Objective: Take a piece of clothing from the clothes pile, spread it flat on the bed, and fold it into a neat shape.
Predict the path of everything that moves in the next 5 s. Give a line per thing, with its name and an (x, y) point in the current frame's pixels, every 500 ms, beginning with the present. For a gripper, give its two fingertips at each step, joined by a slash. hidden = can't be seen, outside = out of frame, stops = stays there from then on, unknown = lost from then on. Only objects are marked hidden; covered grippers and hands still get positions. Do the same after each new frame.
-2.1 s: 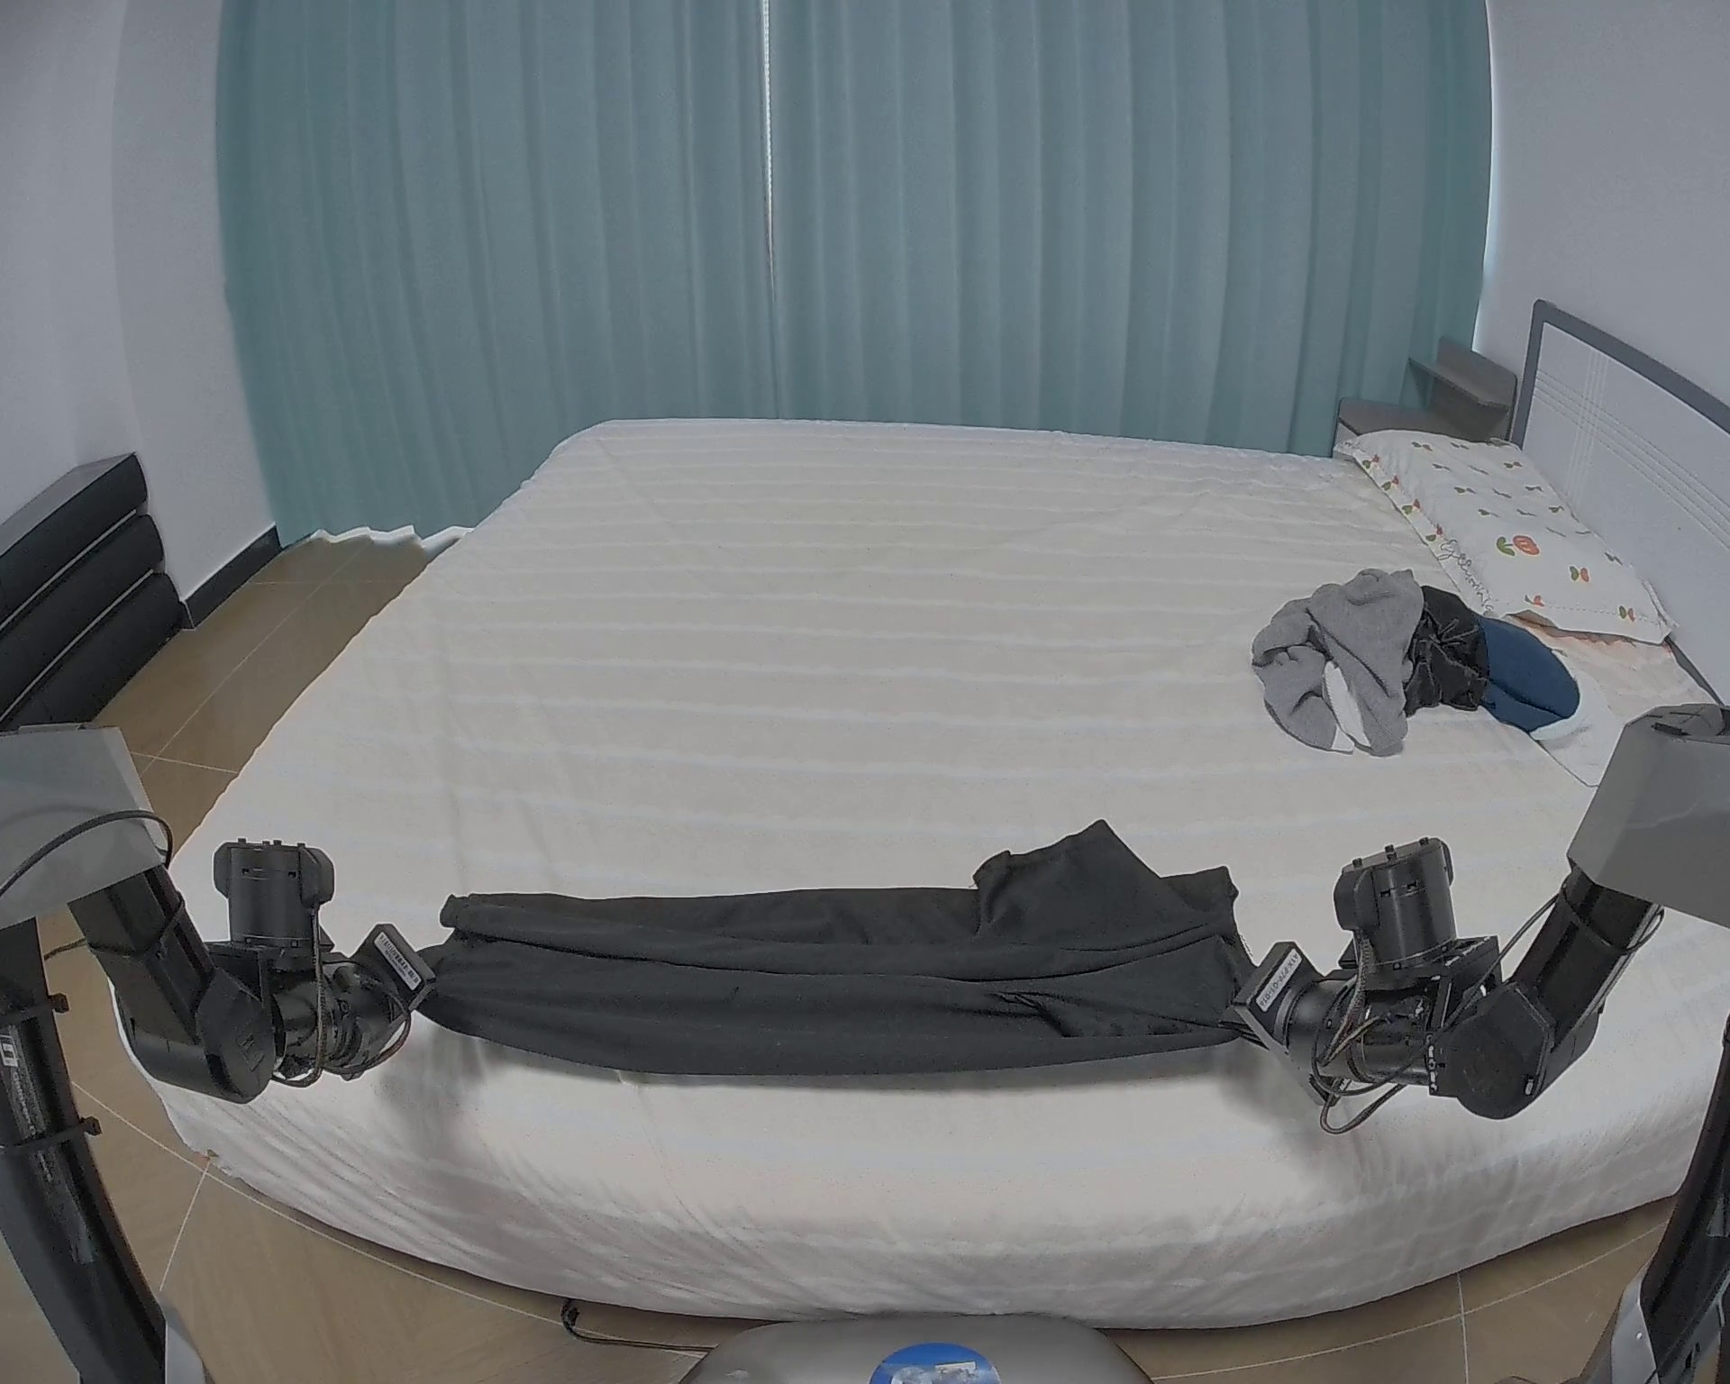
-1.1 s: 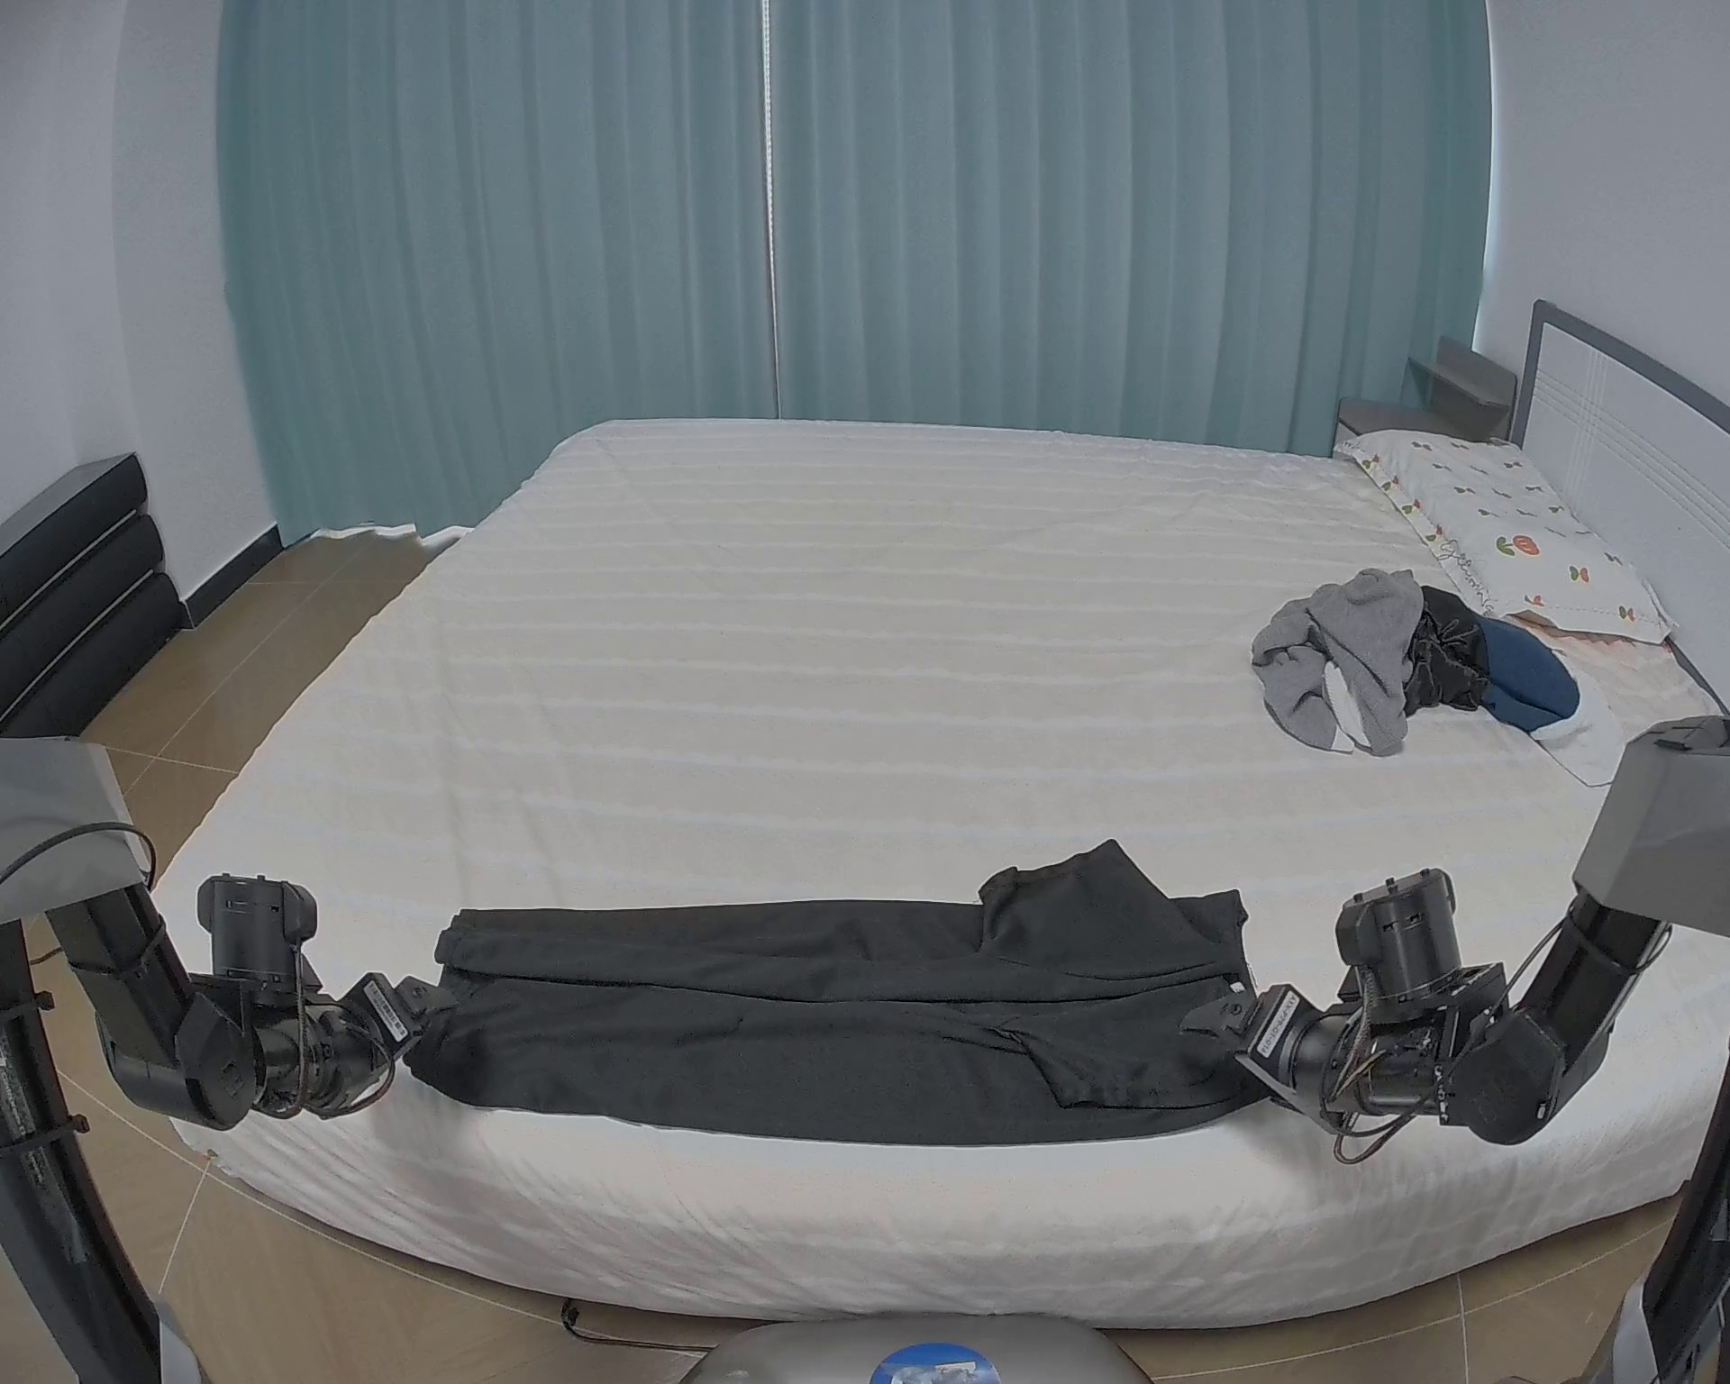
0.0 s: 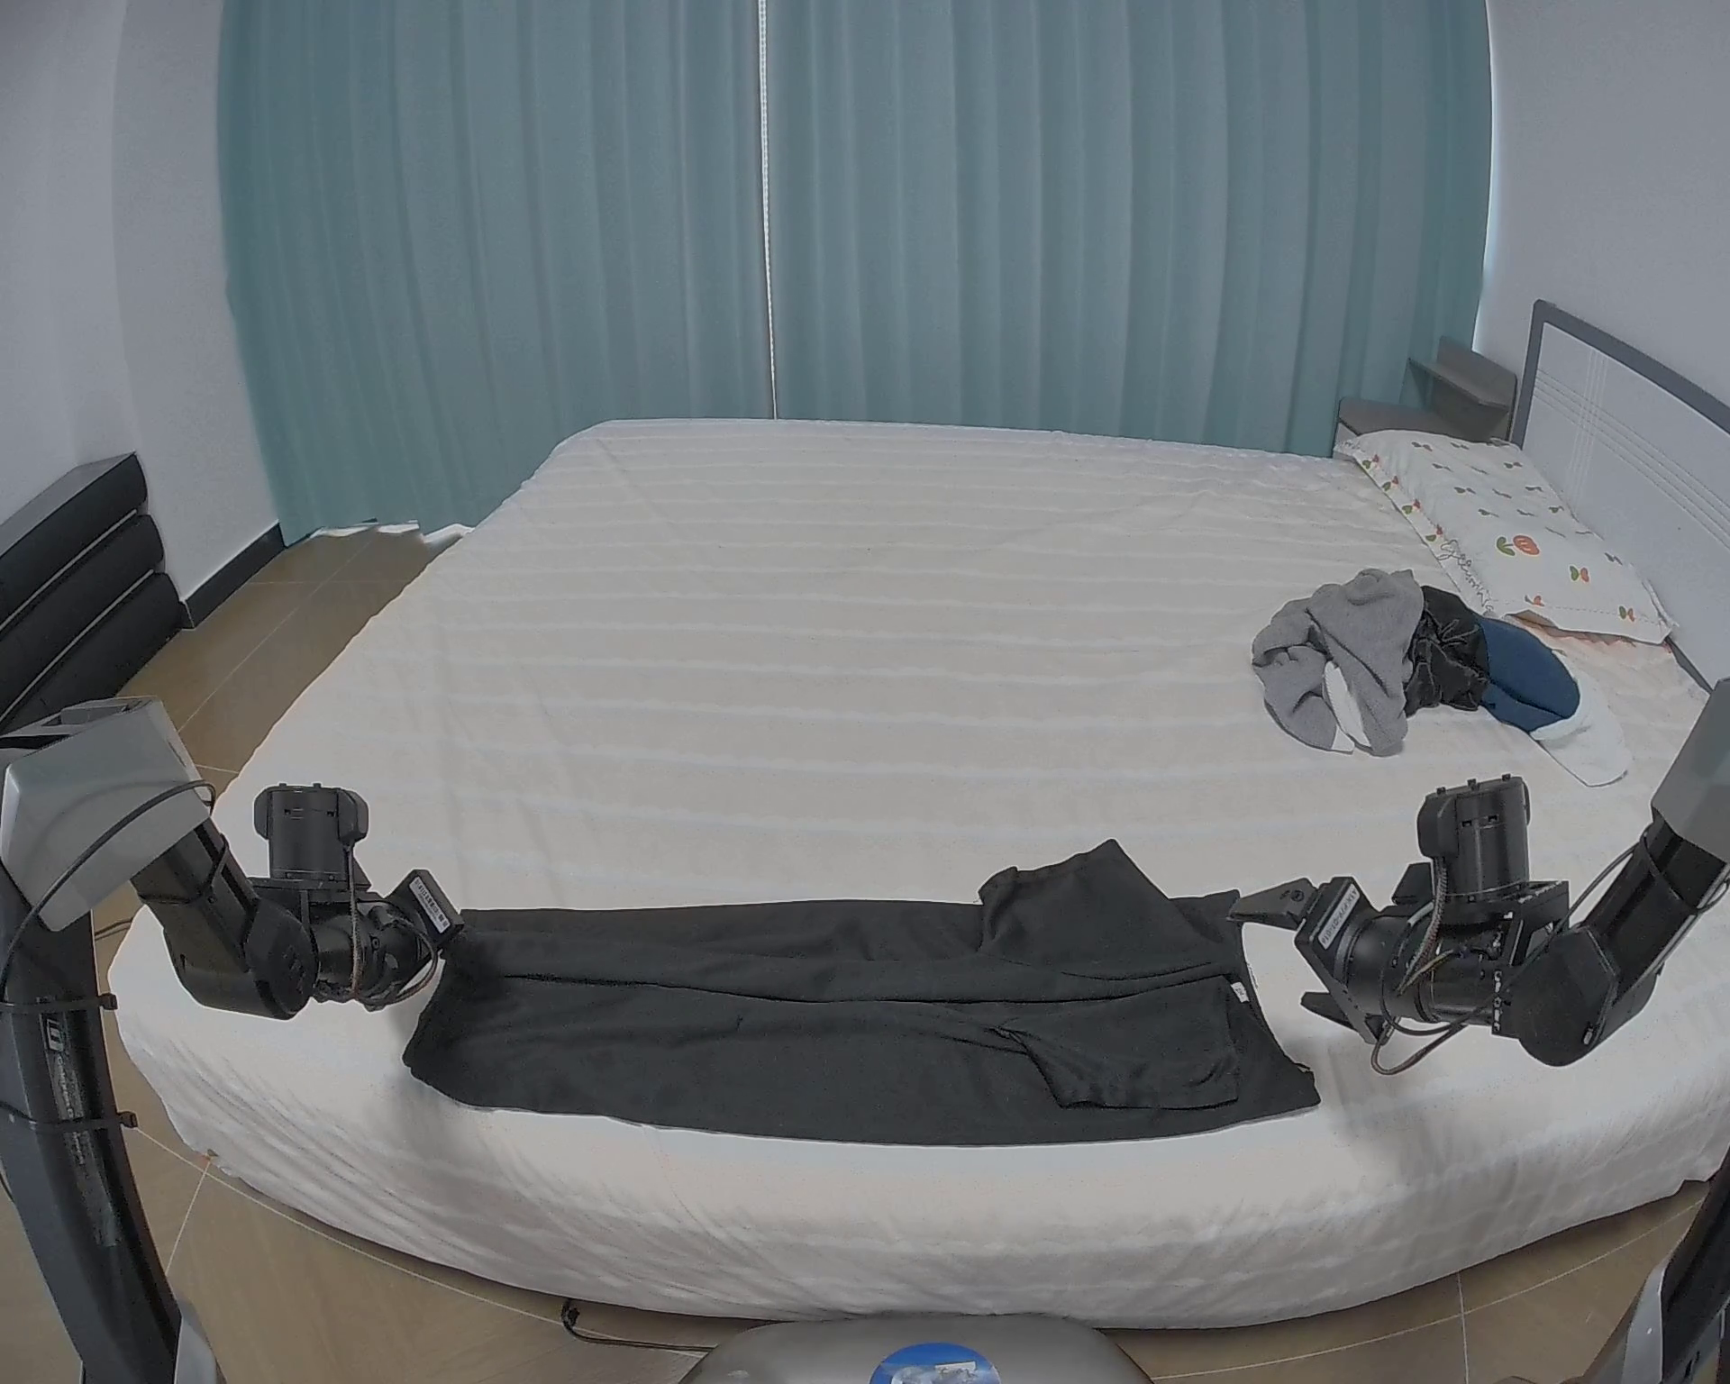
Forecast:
black T-shirt: (870, 1016) (865, 1014) (857, 1008) (857, 1008) (848, 991) (840, 965) (851, 996) (860, 1011) (867, 1019) stops
robot's left gripper: (450, 935)/(454, 931) (434, 884)/(438, 879) (432, 853)/(435, 849) (439, 847)/(443, 843) (438, 811)/(442, 806) (423, 767)/(426, 763) (411, 858)/(416, 854) (418, 956)/(427, 952) (367, 937)/(445, 879) (437, 921)/(487, 876) (452, 898)/(455, 893)
robot's right gripper: (1235, 890)/(1301, 977) (1149, 862)/(1226, 943) (1152, 901)/(1239, 969) (1154, 903)/(1227, 953) (1203, 858)/(1207, 861) (1206, 780)/(1210, 785) (1214, 859)/(1218, 863) (1204, 953)/(1223, 963) (1191, 847)/(1271, 917) (1198, 842)/(1262, 924) (1188, 839)/(1240, 908)

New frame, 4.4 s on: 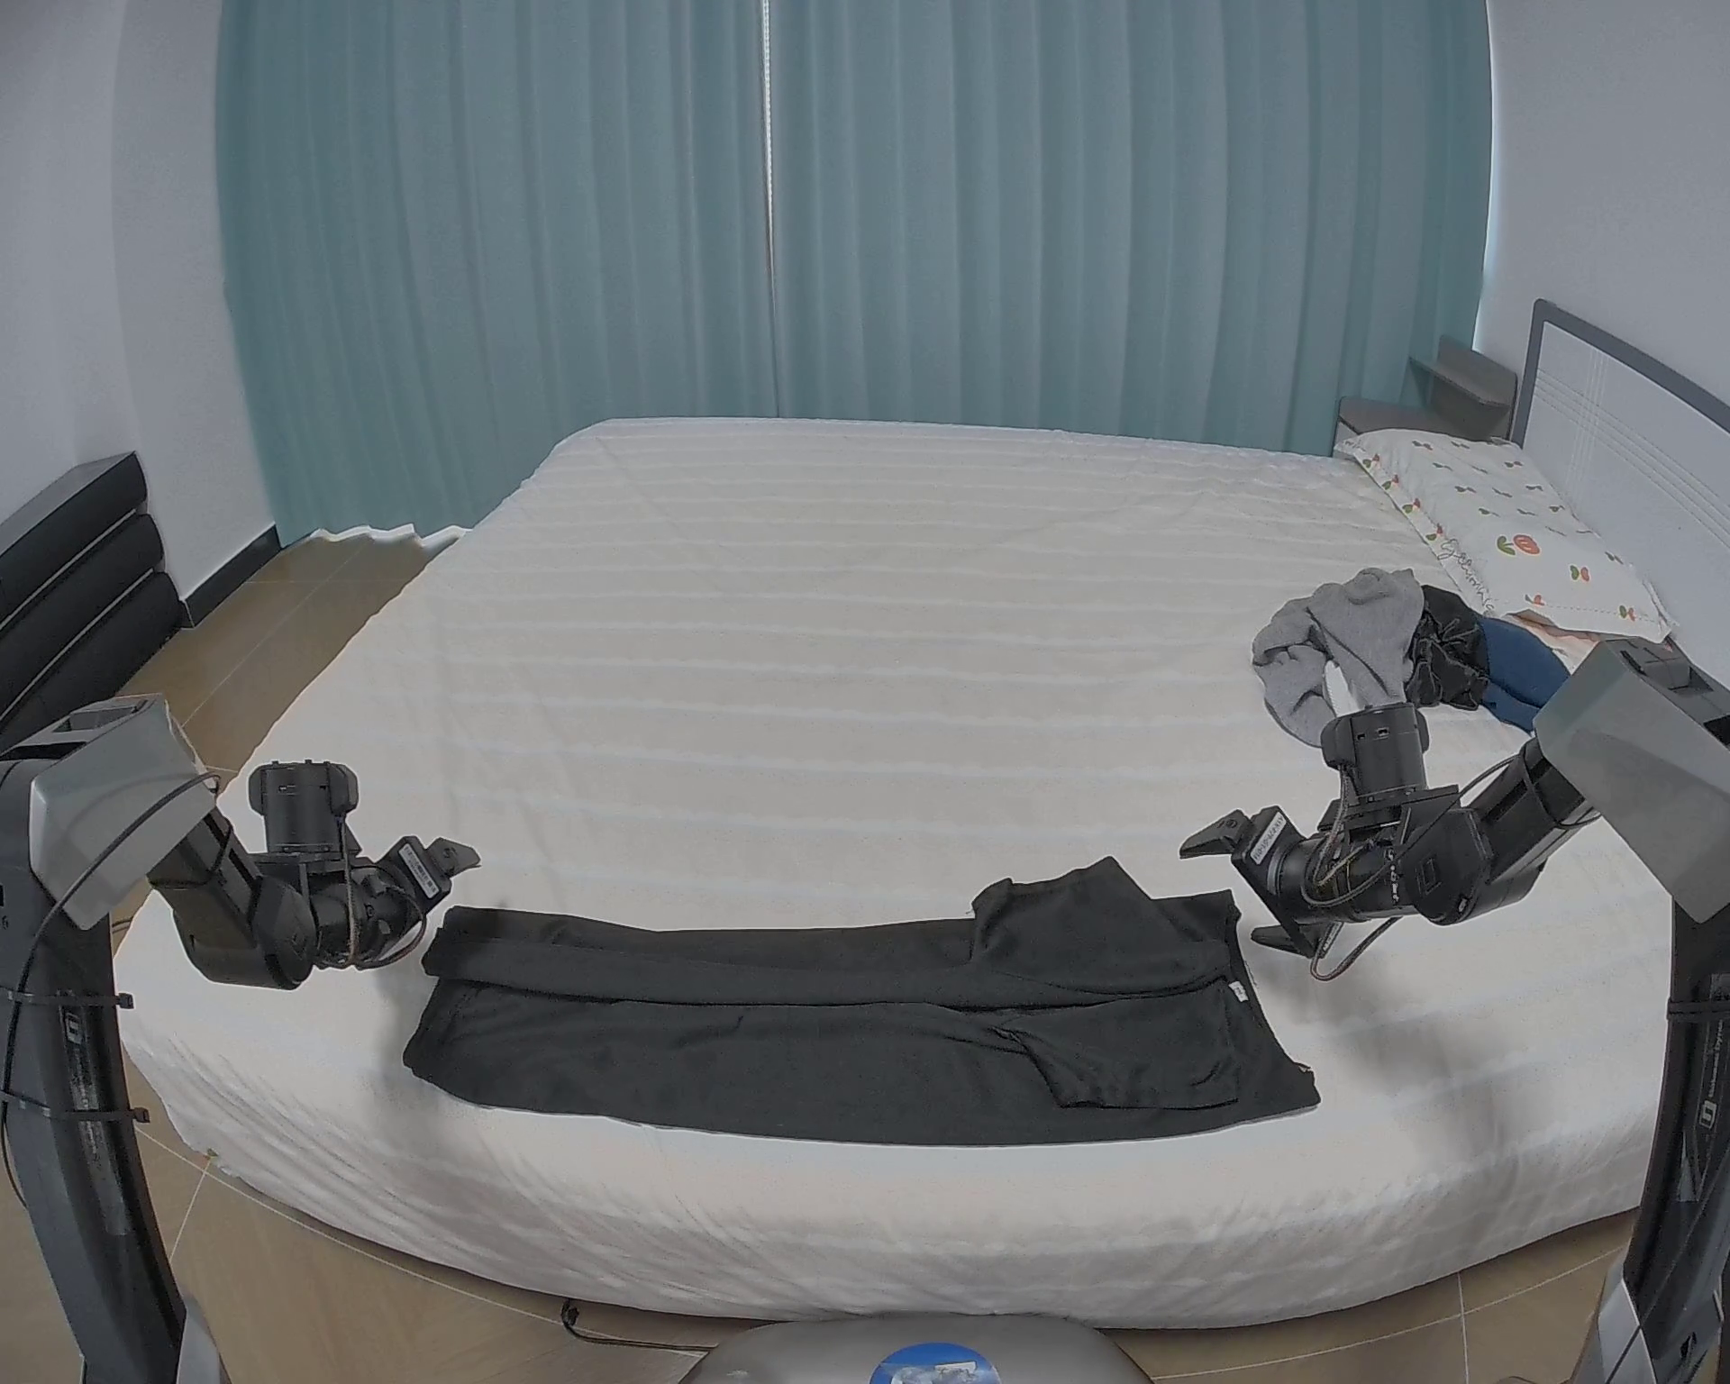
black T-shirt: (873, 1024) (872, 1023) (871, 1023) (870, 1022) (870, 1022) (870, 1007) (870, 981) (870, 981) (868, 981) (865, 981) (854, 981)
robot's left gripper: (416, 926)/(484, 865) (456, 897)/(460, 892) (447, 901)/(450, 896) (438, 919)/(460, 890) (411, 940)/(467, 859) (404, 940)/(463, 862) (435, 934)/(509, 884) (473, 932)/(516, 906) (479, 917)/(485, 914) (482, 907)/(488, 903) (485, 890)/(490, 885)
robot's right gripper: (1195, 839)/(1260, 921) (1189, 835)/(1250, 915) (1216, 871)/(1219, 876) (1207, 831)/(1258, 904) (1234, 829)/(1287, 919) (1271, 854)/(1311, 951) (1242, 890)/(1281, 985) (1229, 902)/(1271, 996) stops

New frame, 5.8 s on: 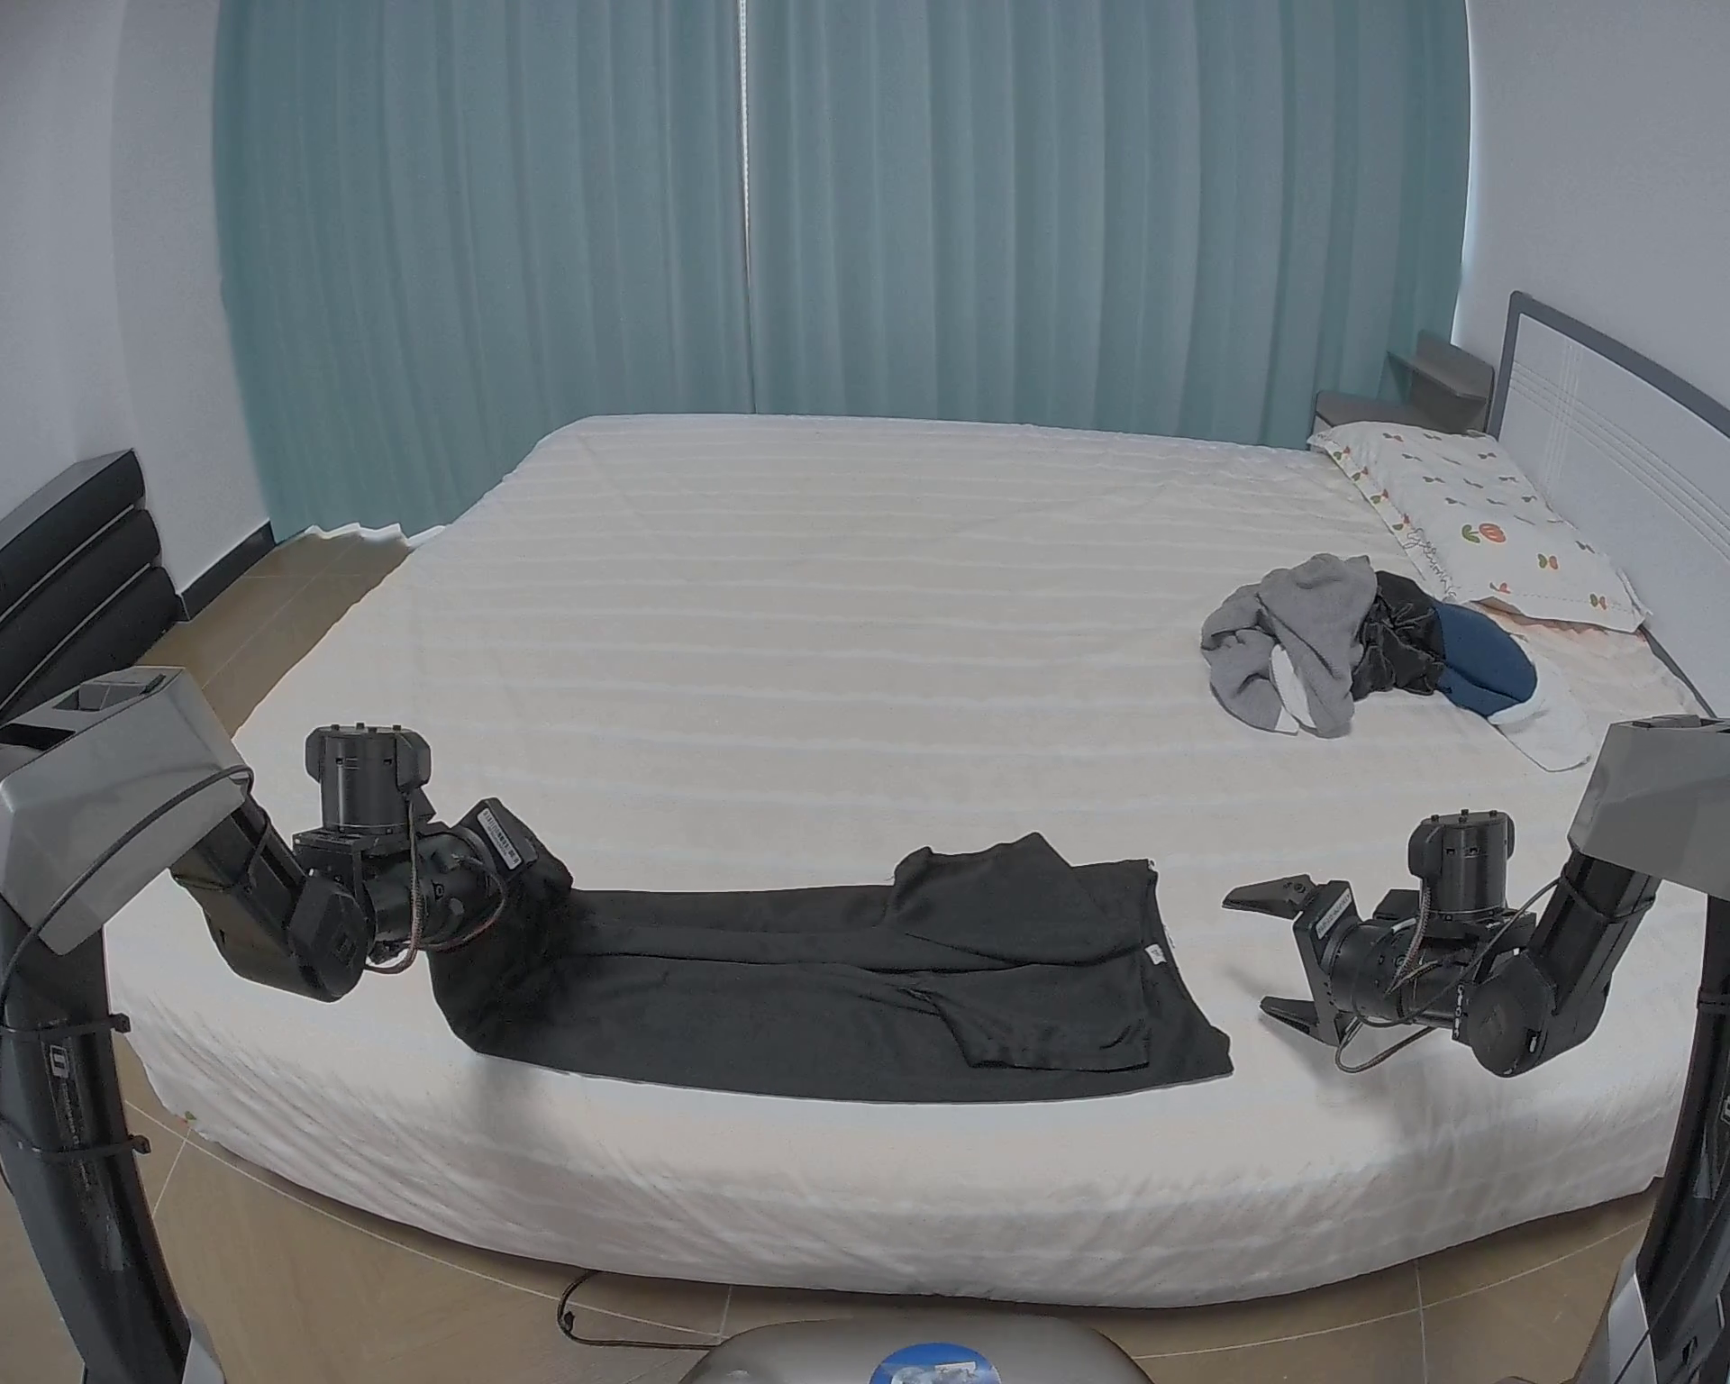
black T-shirt: (811, 978) (765, 976) (711, 984) (652, 995) (654, 1000) (659, 1000) (765, 1003) (870, 1008) (877, 1015) stops
robot's left gripper: (526, 857)/(531, 852) (621, 847)/(628, 843) (756, 844)/(764, 841) (769, 882)/(824, 860) (673, 889)/(787, 828) (549, 922)/(620, 822) (510, 950)/(567, 850) (511, 972)/(570, 874) stops
robot's right gripper: (1237, 889)/(1271, 988) (1239, 886)/(1271, 987) (1239, 885)/(1271, 986) (1235, 886)/(1268, 988) (1155, 908)/(1205, 999) (1016, 948)/(1098, 1011) (959, 964)/(1050, 1000) (986, 970)/(1081, 987) (1041, 1009)/(1085, 1011) (1100, 1035)/(1105, 1035) (1085, 1075)/(1141, 1072)

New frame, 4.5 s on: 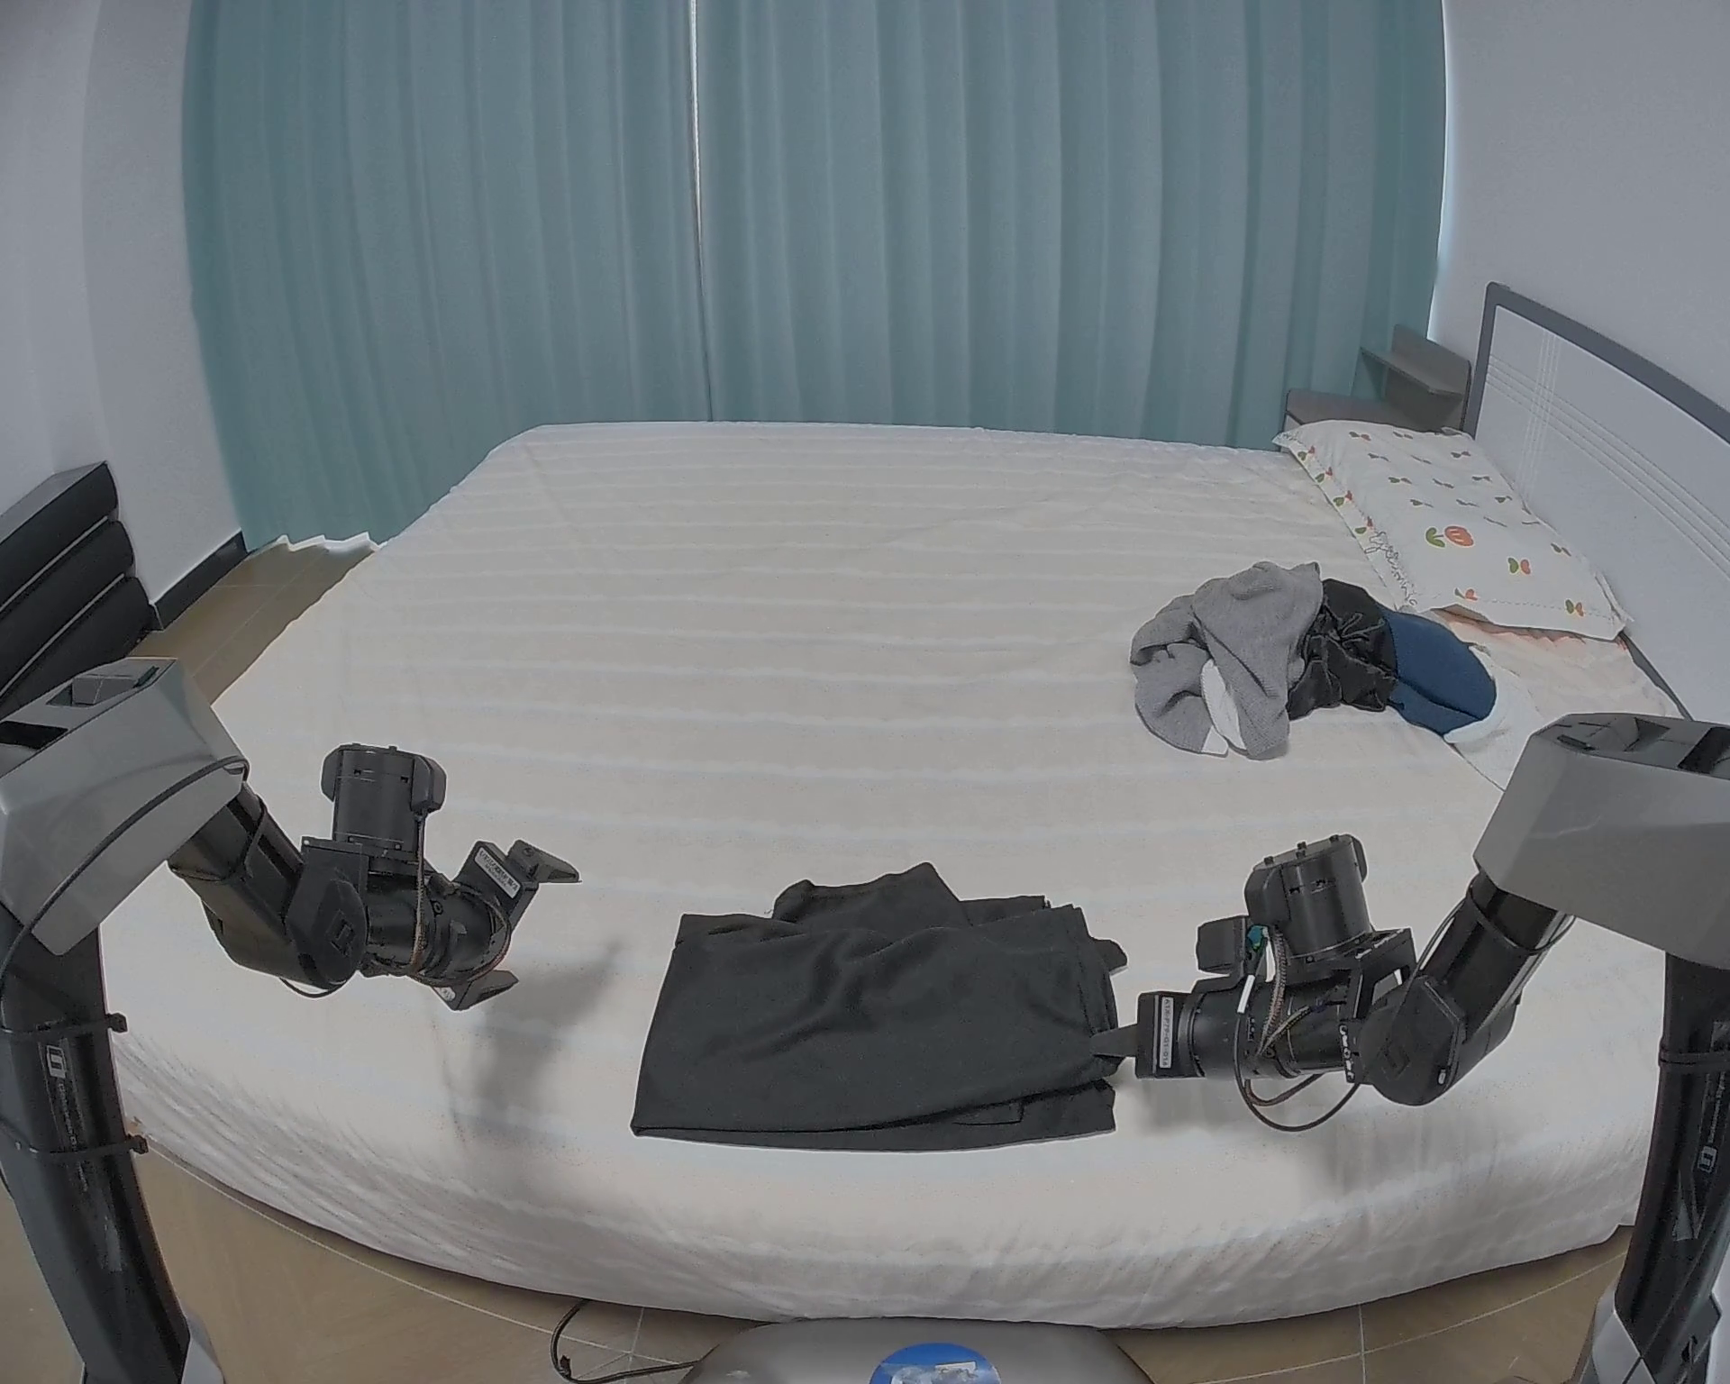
robot's left gripper: (513, 976)/(572, 878) (514, 977)/(574, 880) (543, 975)/(614, 887) (625, 941)/(709, 869) (691, 924)/(713, 908) (677, 920)/(683, 916) (662, 934)/(694, 906) (602, 959)/(677, 877) (556, 999)/(624, 909) stops
robot's right gripper: (1100, 1035)/(1105, 1035) (1085, 1075)/(1141, 1072) (1049, 944)/(1135, 984) (1033, 890)/(1115, 944) (1068, 912)/(1079, 919) (1096, 885)/(1100, 888) (1065, 879)/(1113, 914) (1069, 956)/(1151, 1009) (1087, 1038)/(1126, 1056) (1120, 1059)/(1125, 1061) (1093, 1041)/(1174, 1075)

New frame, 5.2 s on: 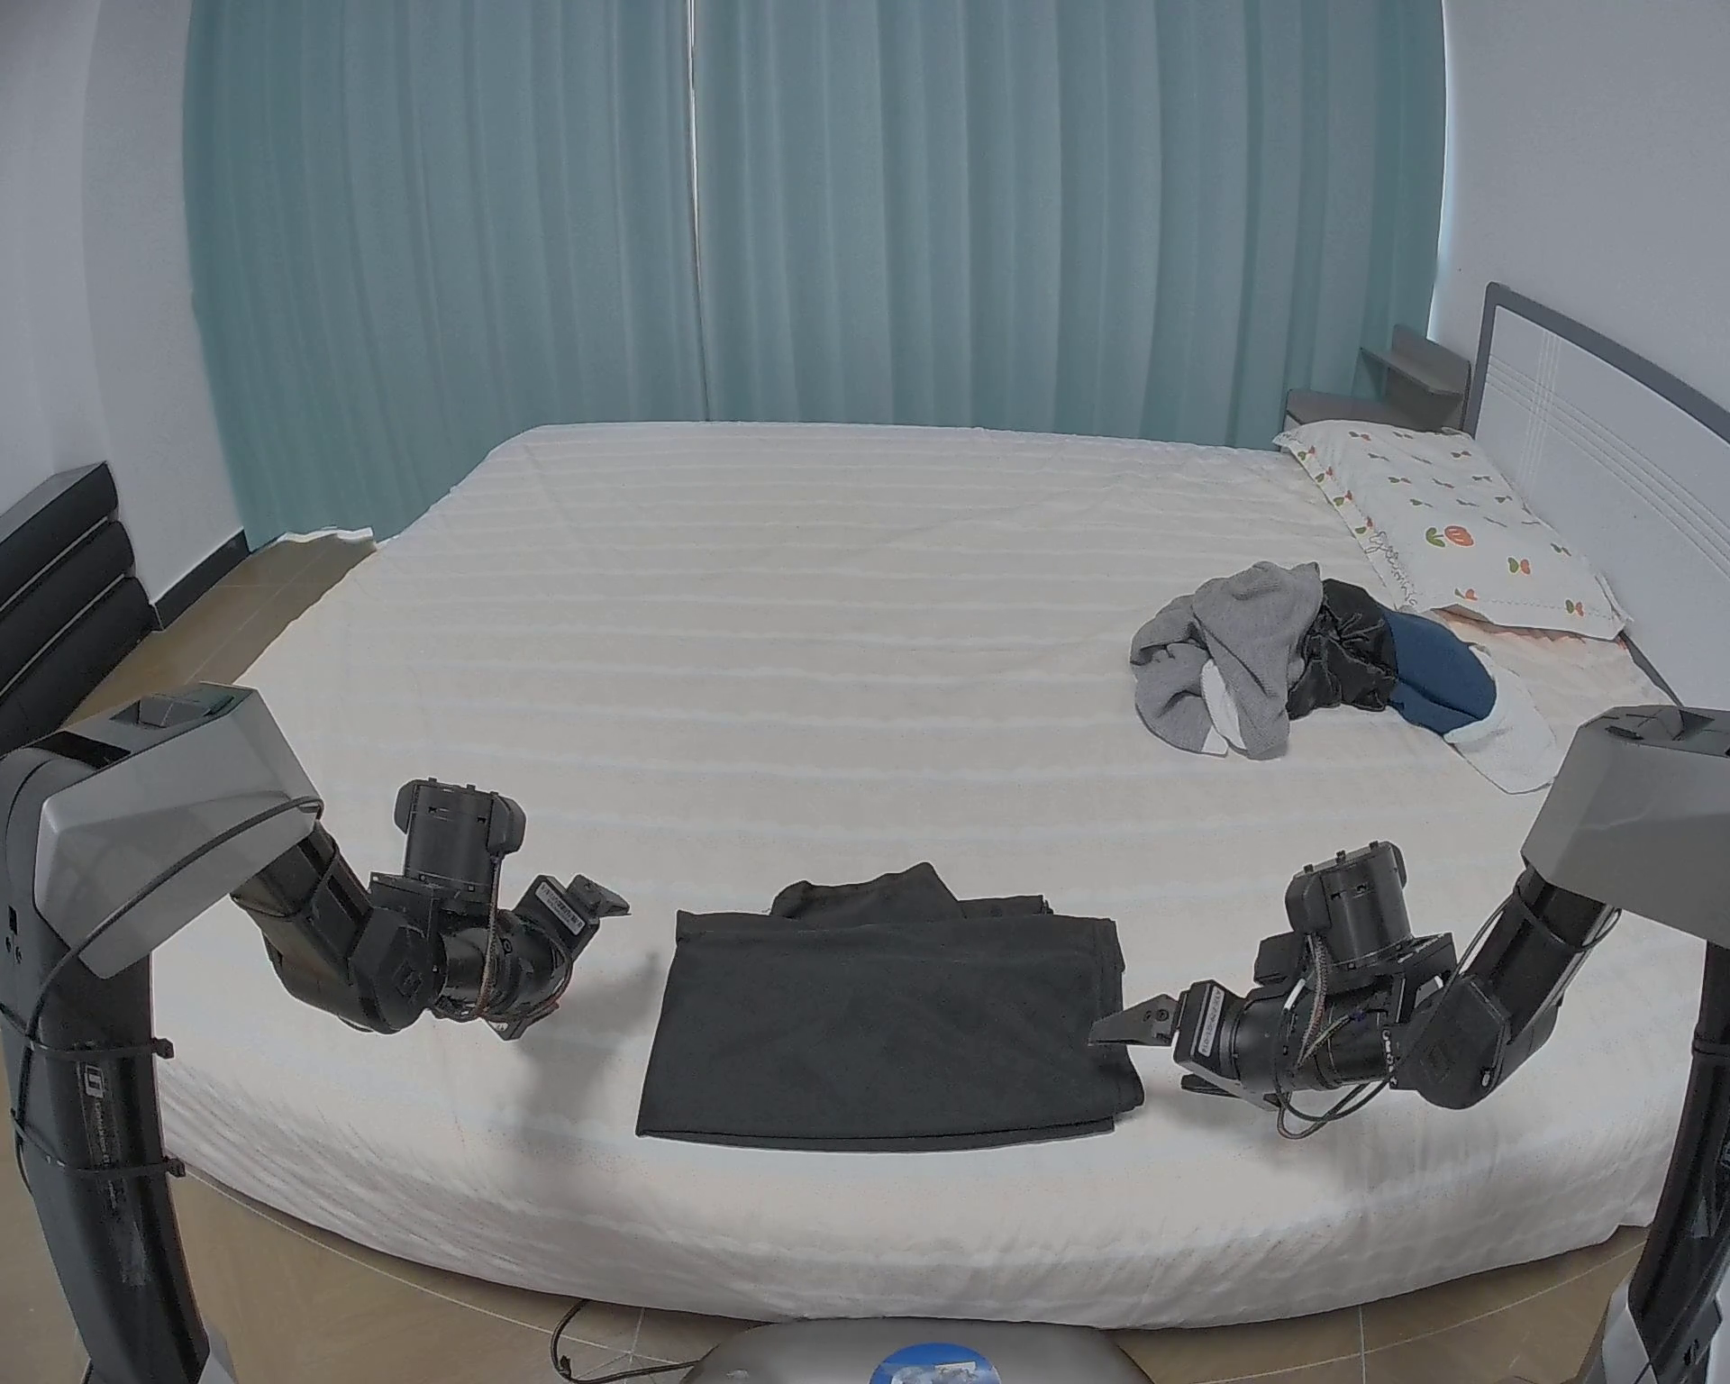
robot's left gripper: (558, 1004)/(627, 913) (594, 1016)/(685, 962) (646, 1008)/(738, 964) (706, 994)/(714, 990) (694, 995)/(701, 991) (693, 981)/(700, 977) (688, 974)/(695, 969) (676, 973)/(683, 967) (664, 979)/(671, 974) (664, 984)/(671, 978) (666, 998)/(683, 986)
robot's right gripper: (1101, 1014)/(1187, 1065) (1129, 962)/(1191, 1038) (1120, 955)/(1177, 1029) (1118, 959)/(1176, 1033) (1120, 959)/(1178, 1033) (1119, 956)/(1175, 1032) (1118, 953)/(1174, 1030) (1110, 950)/(1164, 1029) stops

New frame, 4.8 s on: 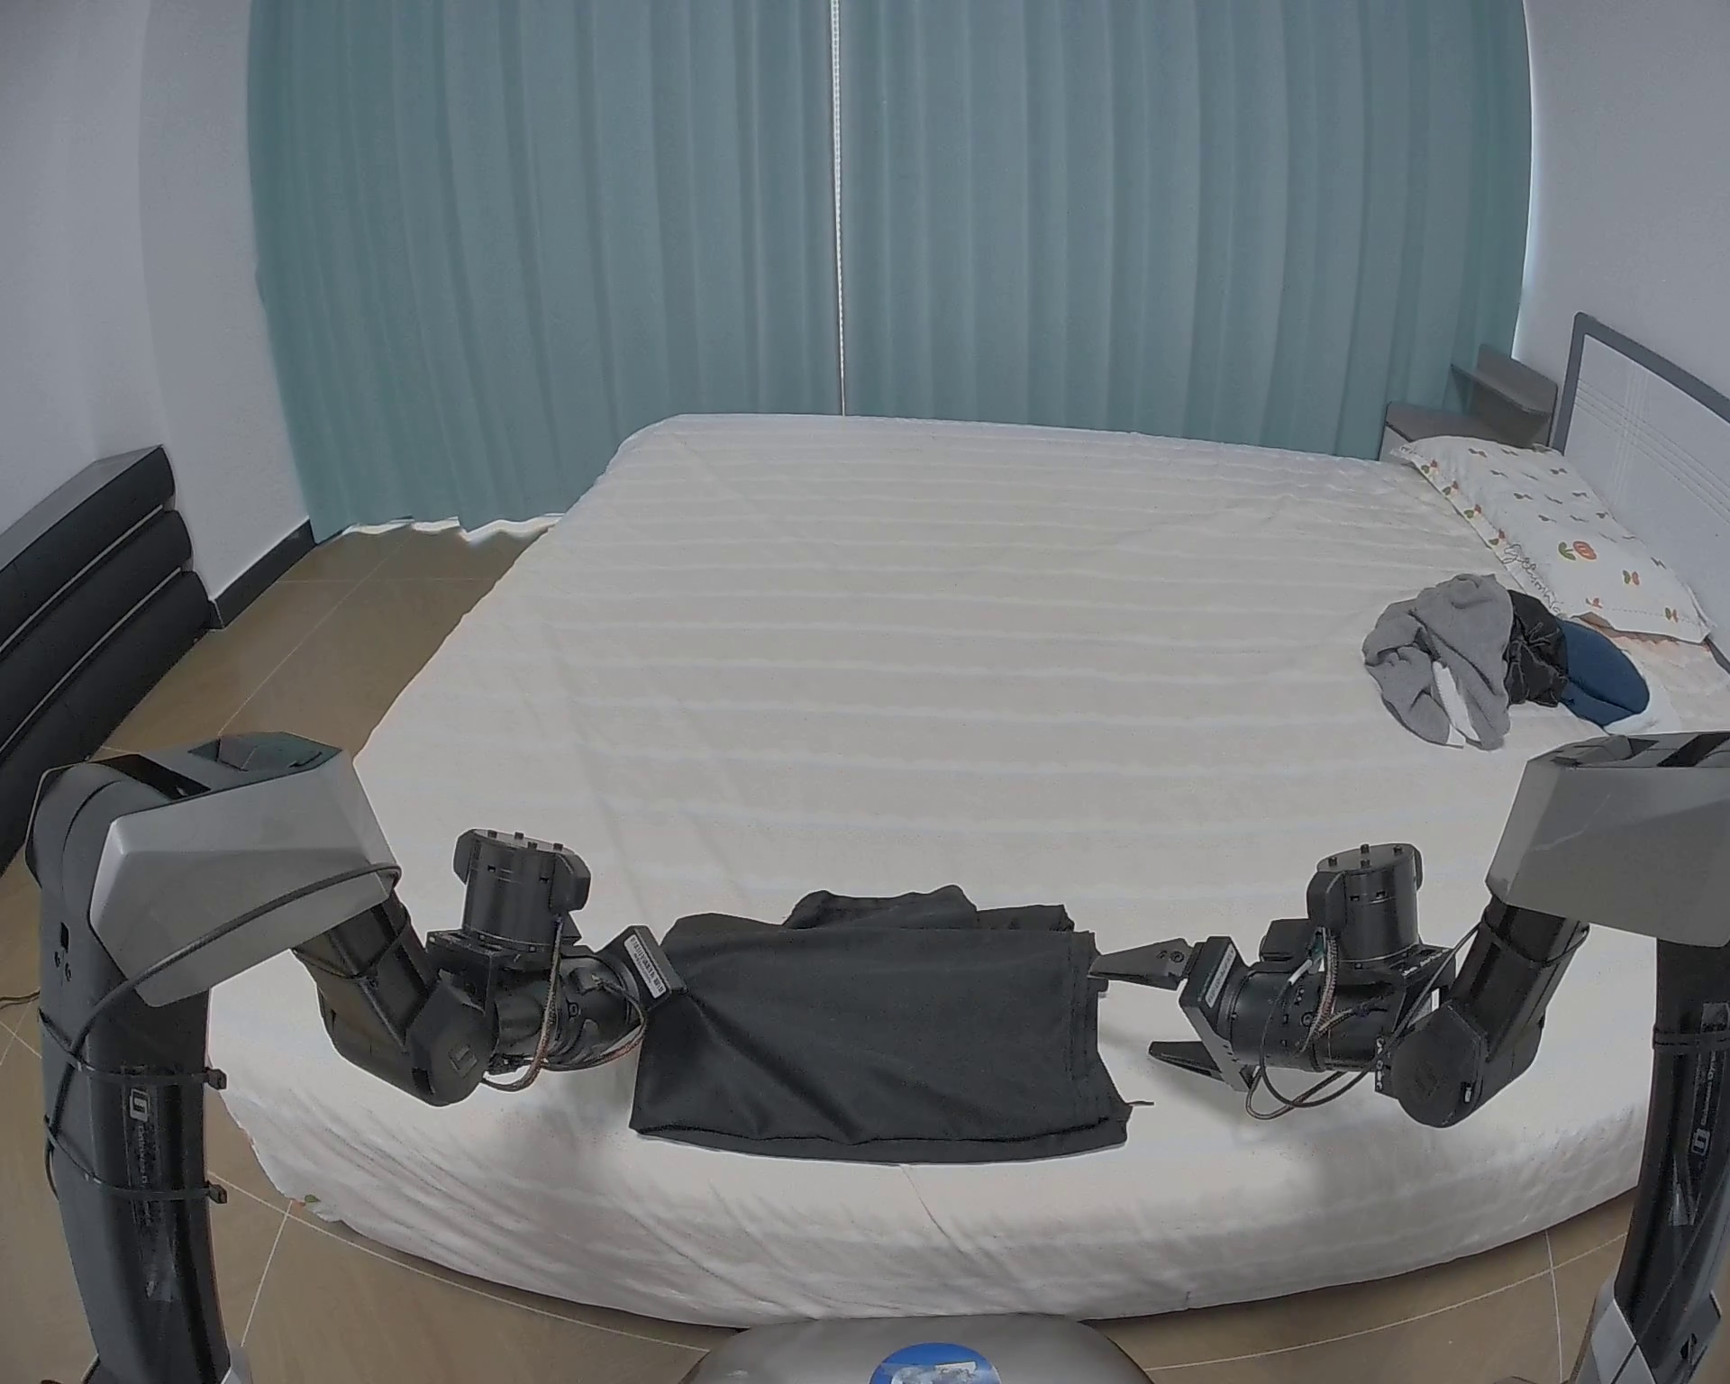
robot's left gripper: (669, 990)/(676, 985) (634, 1029)/(723, 965) (618, 1038)/(703, 968) (525, 1022)/(598, 935) (380, 935)/(448, 834) (198, 922)/(276, 849) (36, 932)/(119, 925) outside/(55, 1055) outside/(41, 1101) outside/(78, 1114) (54, 1132)/(163, 1183)
robot's right gripper: (1101, 954)/(1157, 1033) (1098, 957)/(1155, 1035) (1096, 963)/(1154, 1041) (1114, 931)/(1173, 1012) (1217, 839)/(1277, 932) (1456, 843)/(1534, 883) (1656, 918)/outside outside outside outside (1676, 1112)/outside

